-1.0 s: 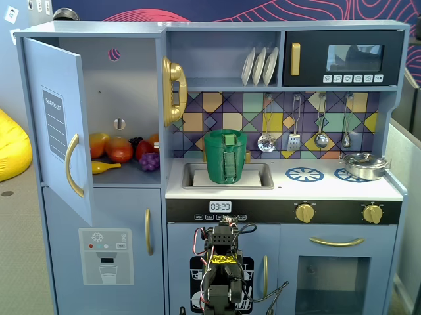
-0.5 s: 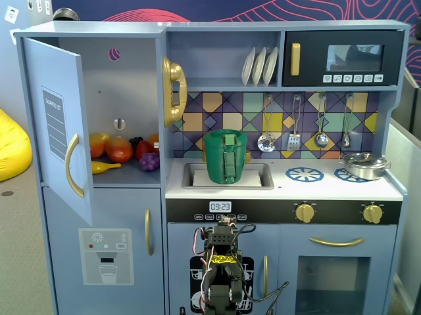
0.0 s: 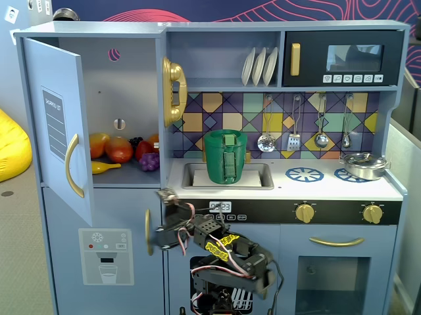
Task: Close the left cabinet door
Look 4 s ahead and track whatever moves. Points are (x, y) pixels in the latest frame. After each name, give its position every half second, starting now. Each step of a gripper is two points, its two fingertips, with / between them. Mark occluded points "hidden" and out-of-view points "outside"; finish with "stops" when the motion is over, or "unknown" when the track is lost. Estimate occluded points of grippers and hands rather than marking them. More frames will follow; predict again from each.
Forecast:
blue cabinet door with shopping list and gold handle: (59, 125) (59, 125) (59, 125) (61, 124) (75, 121) (92, 114) (95, 110) stops
black robot gripper: (155, 230)/(149, 240) (82, 253)/(80, 264) (48, 235)/(46, 247) (28, 218)/(25, 230) (63, 204)/(59, 215) (111, 173)/(104, 181) (136, 181)/(129, 188) (181, 212)/(177, 220) (222, 230)/(221, 240)

